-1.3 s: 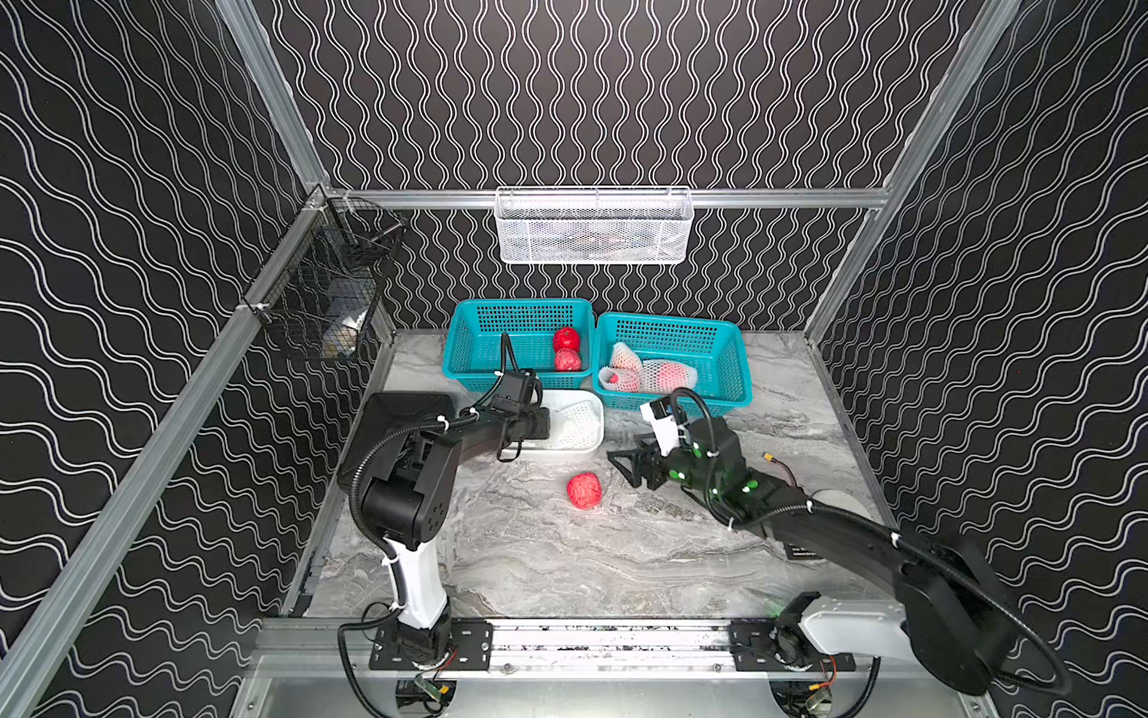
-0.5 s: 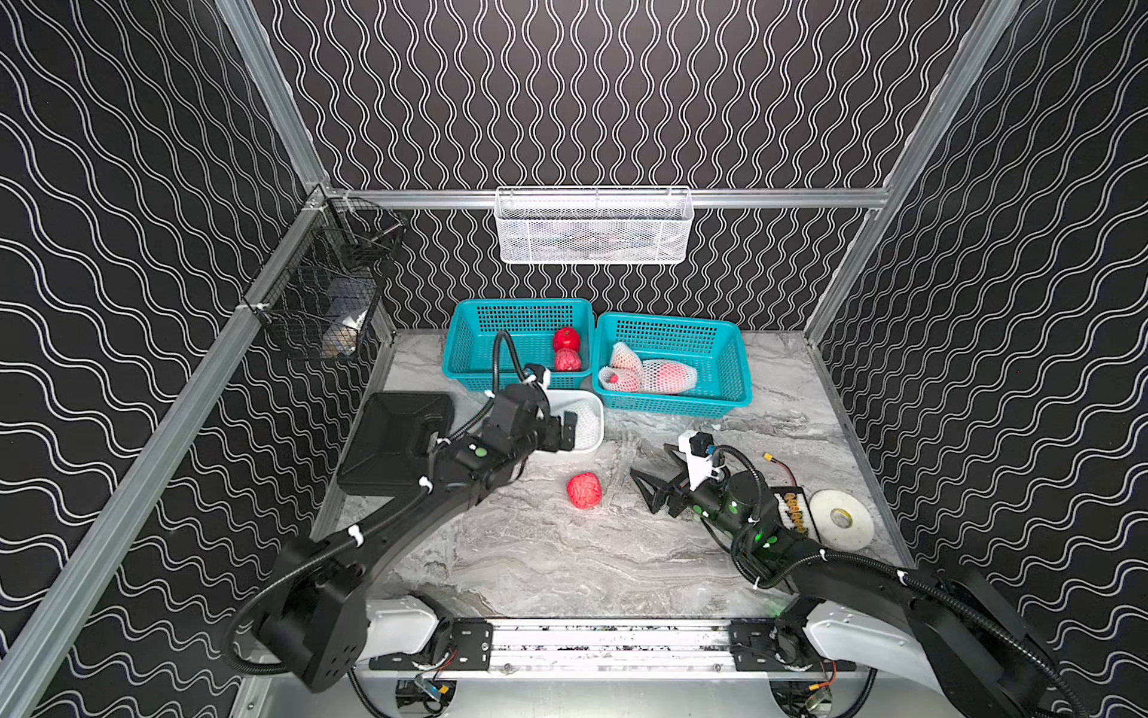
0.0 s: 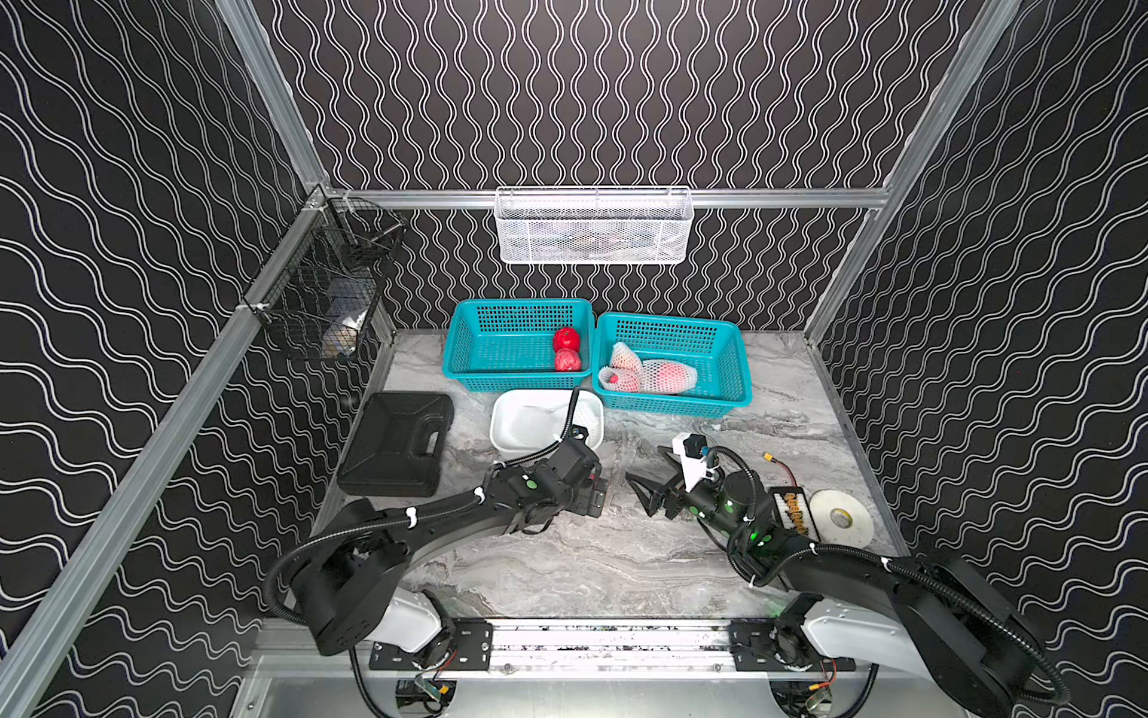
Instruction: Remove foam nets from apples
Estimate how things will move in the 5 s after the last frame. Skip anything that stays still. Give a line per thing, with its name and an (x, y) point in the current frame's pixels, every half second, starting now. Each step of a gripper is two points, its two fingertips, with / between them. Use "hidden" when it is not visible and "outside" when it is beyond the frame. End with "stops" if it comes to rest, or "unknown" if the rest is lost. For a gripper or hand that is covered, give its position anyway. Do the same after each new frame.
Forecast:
red apple: hidden hidden hidden (588, 420) hidden hidden hidden hidden (540, 350) stops
robot's left gripper: (557, 477)/(601, 490) (562, 483)/(604, 496) (572, 479)/(597, 488) (574, 423)/(600, 432) (534, 347)/(558, 349) (531, 342)/(553, 343) (529, 340)/(555, 341) (520, 329)/(557, 329) (513, 309)/(556, 310) (569, 400)/(613, 415) (590, 457)/(629, 483)
robot's right gripper: (627, 475)/(658, 450) (627, 473)/(657, 448) (626, 474)/(656, 449) (630, 474)/(661, 450) (633, 469)/(665, 447) (635, 469)/(667, 447) (635, 470)/(667, 449) (637, 469)/(669, 448) (674, 382)/(711, 381) (667, 348)/(703, 348) (667, 375)/(695, 358)

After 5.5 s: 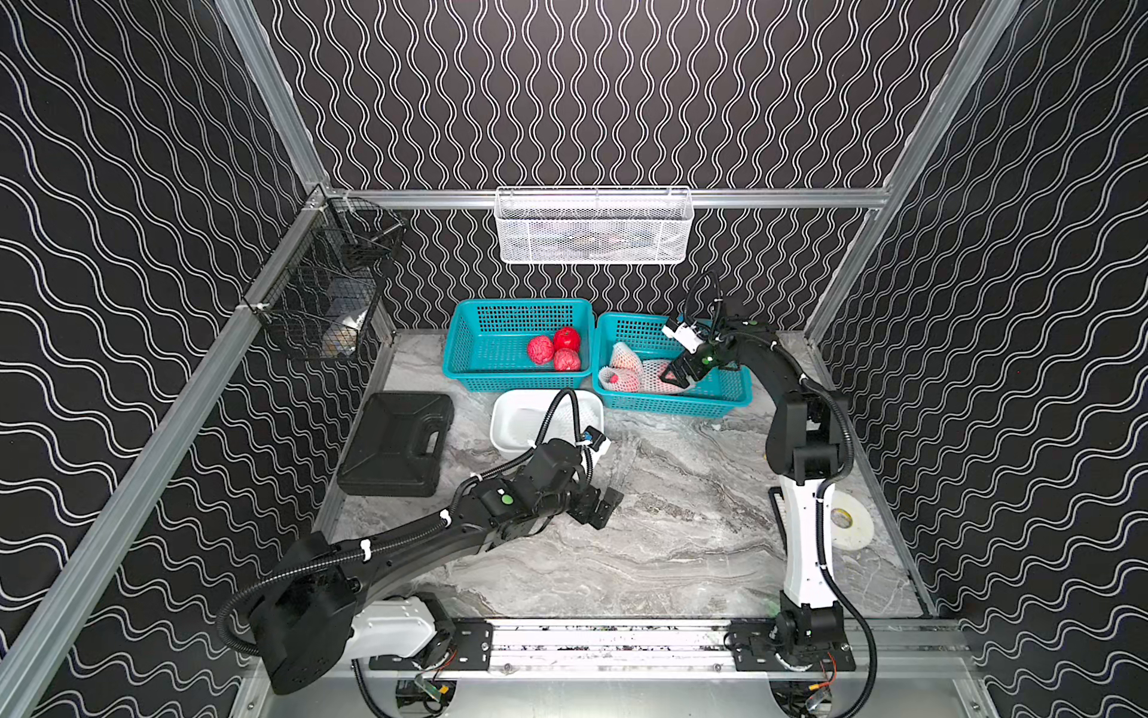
red apple: (676, 377) (673, 377) (670, 377) (673, 370) (686, 354) (655, 402) (624, 468) (613, 492) (610, 499) stops
white foam net: (669, 377) (665, 377) (664, 377) (668, 370) (679, 354) (646, 400) (617, 468) (608, 492) (604, 499) stops
robot's left gripper: (584, 471)/(622, 498) (584, 476)/(621, 503) (582, 476)/(620, 502) (576, 471)/(614, 497) (566, 462)/(607, 488) (552, 461)/(595, 484) (539, 464)/(581, 483) (531, 464)/(570, 477) (545, 480)/(580, 492) (555, 485)/(586, 497) (561, 493)/(590, 507)
robot's right gripper: (662, 378)/(683, 357) (656, 391)/(674, 372) (658, 389)/(670, 375) (662, 382)/(674, 368) (674, 365)/(687, 349) (639, 413)/(653, 396) (610, 483)/(626, 466) (602, 507)/(619, 491) (594, 512)/(614, 493) (596, 513)/(621, 486) (608, 506)/(634, 476)

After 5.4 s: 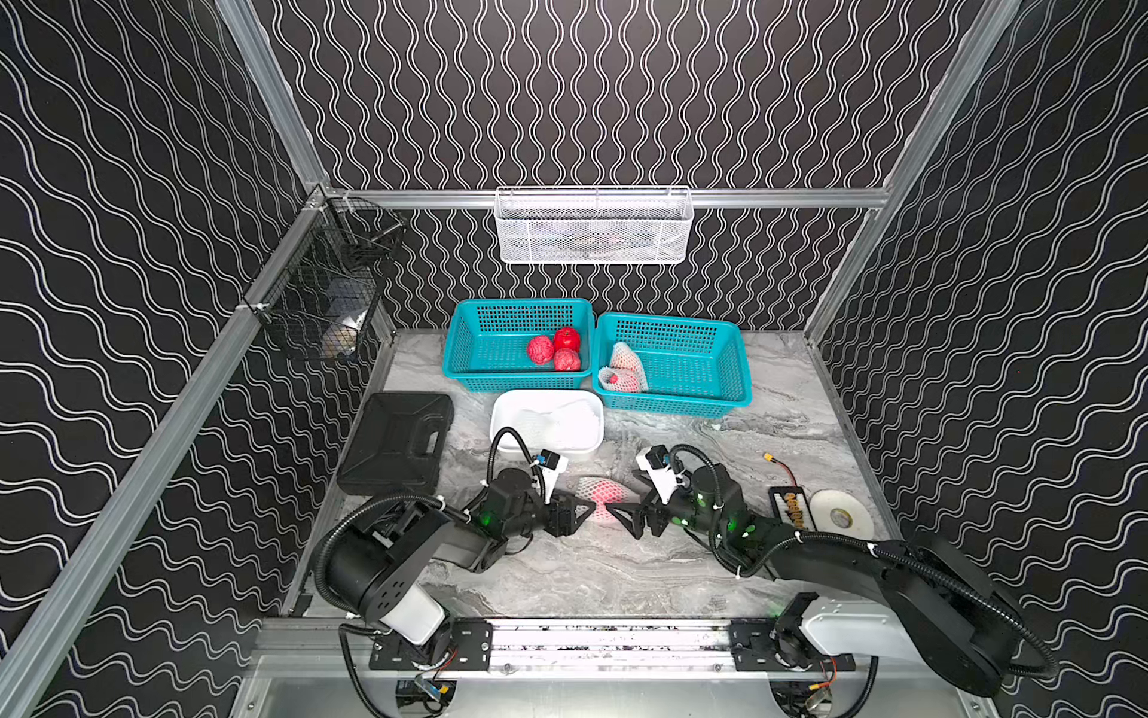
robot's left gripper: (576, 498)/(594, 507) (588, 493)/(591, 496) (589, 478)/(590, 479) (601, 498)/(602, 499) (598, 486)/(617, 499) (579, 471)/(618, 495) (586, 488)/(614, 505) (602, 487)/(604, 488) (613, 482)/(615, 483) (601, 482)/(603, 483) (605, 466)/(607, 467)
robot's right gripper: (607, 506)/(633, 475) (606, 505)/(632, 474) (609, 502)/(636, 472) (614, 498)/(642, 469) (617, 495)/(646, 466) (623, 490)/(655, 463) (627, 489)/(660, 462) (629, 489)/(662, 463) (631, 486)/(665, 460) stops

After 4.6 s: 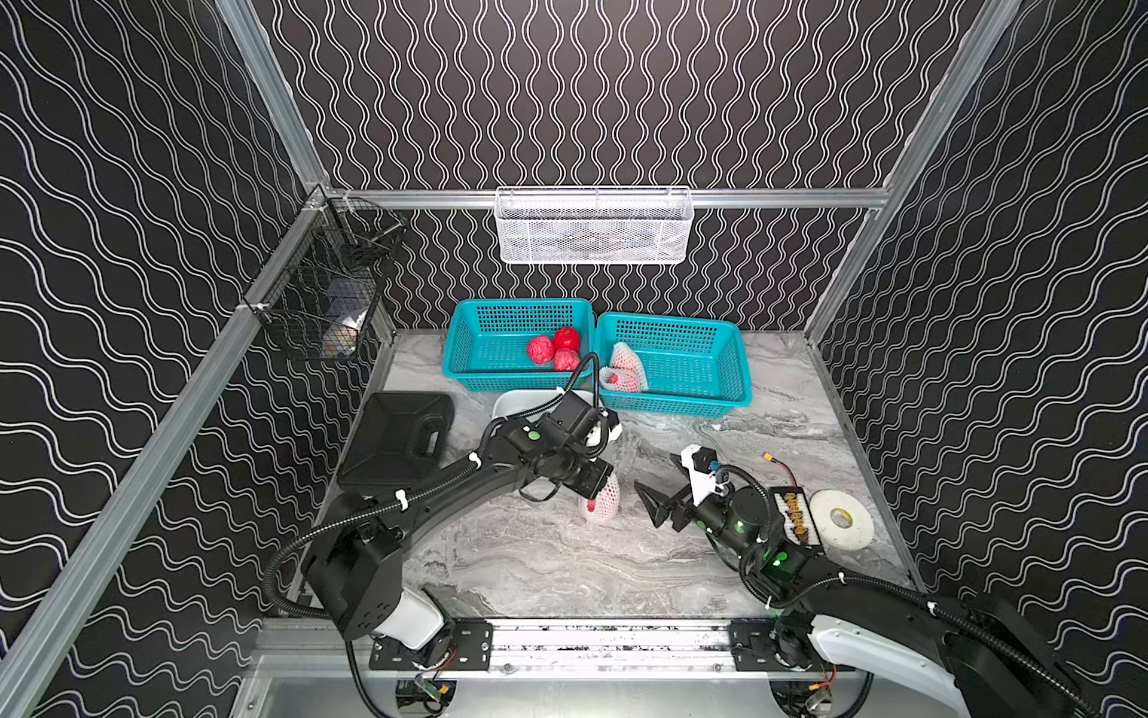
white foam net: (603, 497) (606, 472) (565, 402) (545, 393) (536, 414) (533, 415) (528, 412) (525, 412) (524, 414) (524, 415) hidden
robot's left gripper: (604, 483)/(605, 484) (605, 457)/(607, 458) (557, 390)/(558, 390) (533, 384)/(534, 383) (521, 409)/(522, 409) (507, 418)/(520, 412) (489, 426)/(505, 419) (489, 399)/(516, 393) (495, 392)/(519, 391) (518, 408)/(541, 407) (532, 425)/(553, 424)

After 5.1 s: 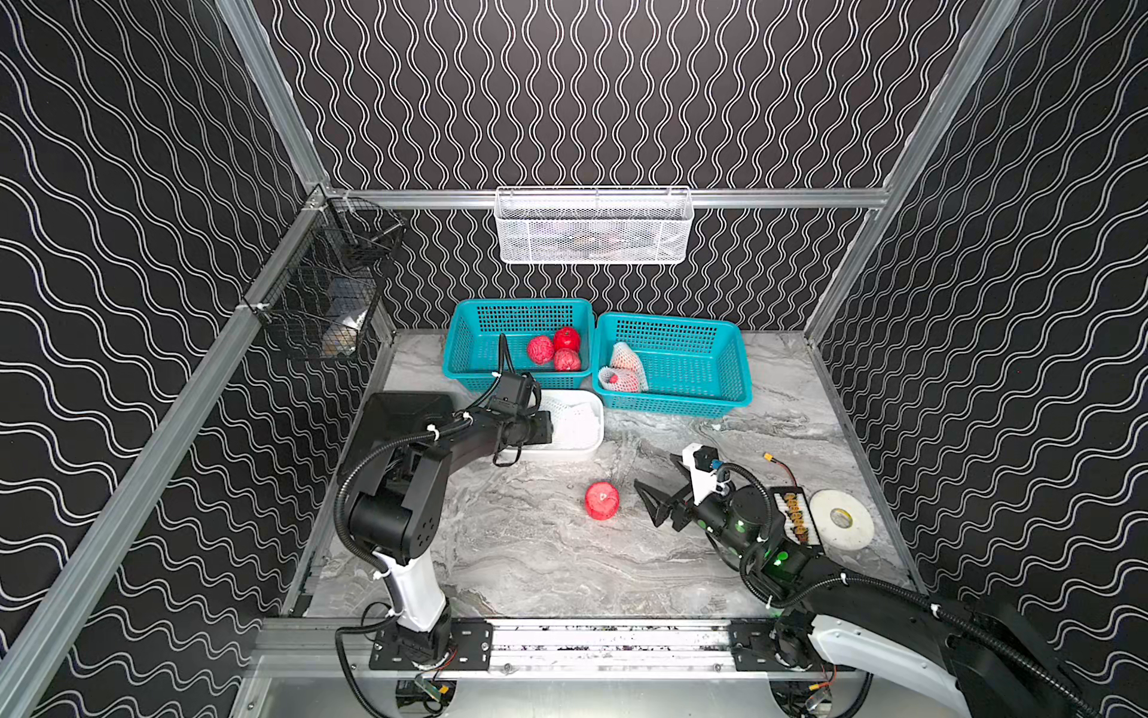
red apple: (601, 501) (601, 501) (601, 501) (601, 501) (601, 501) (605, 501) (606, 495) (601, 451) (565, 361) hidden hidden
robot's left gripper: (533, 430)/(553, 428) (536, 428)/(557, 426) (523, 412)/(562, 411) (532, 416)/(575, 420) (581, 472)/(621, 497) (585, 487)/(624, 511) (594, 492)/(618, 507) (595, 452)/(621, 467) (540, 352)/(567, 356) (536, 331)/(560, 334) (532, 349)/(555, 351)
robot's right gripper: (636, 482)/(671, 458) (635, 483)/(670, 458) (638, 482)/(673, 457) (638, 482)/(673, 458) (639, 488)/(672, 463) (638, 492)/(672, 467) (639, 490)/(674, 466) (637, 486)/(671, 461) (624, 435)/(664, 418) (647, 443)/(691, 429) (649, 441)/(694, 429)

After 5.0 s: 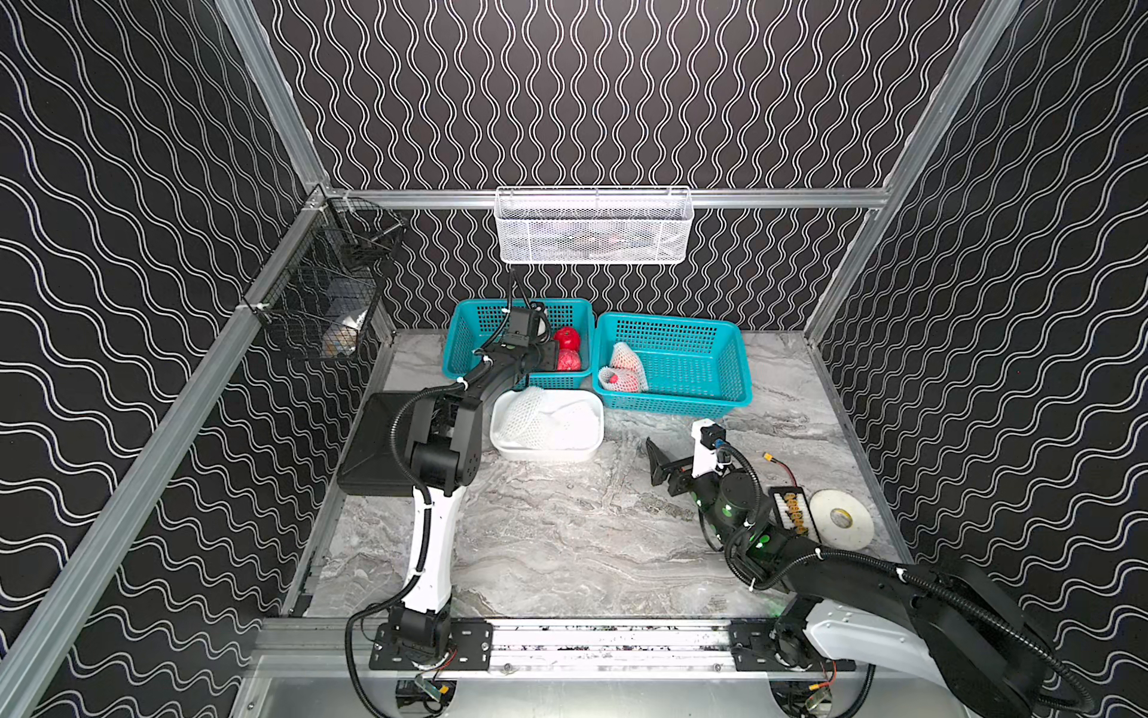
robot's left gripper: (532, 349)/(555, 351) (523, 351)/(560, 355) (516, 340)/(556, 342) (535, 392)/(579, 397) (551, 448)/(594, 462) (550, 456)/(593, 471) stops
robot's right gripper: (649, 441)/(694, 429) (651, 440)/(695, 429) (658, 438)/(703, 431) (655, 345)/(691, 350) (629, 375)/(658, 382) (625, 373)/(647, 395) (623, 369)/(640, 398) (624, 362)/(633, 396) stops

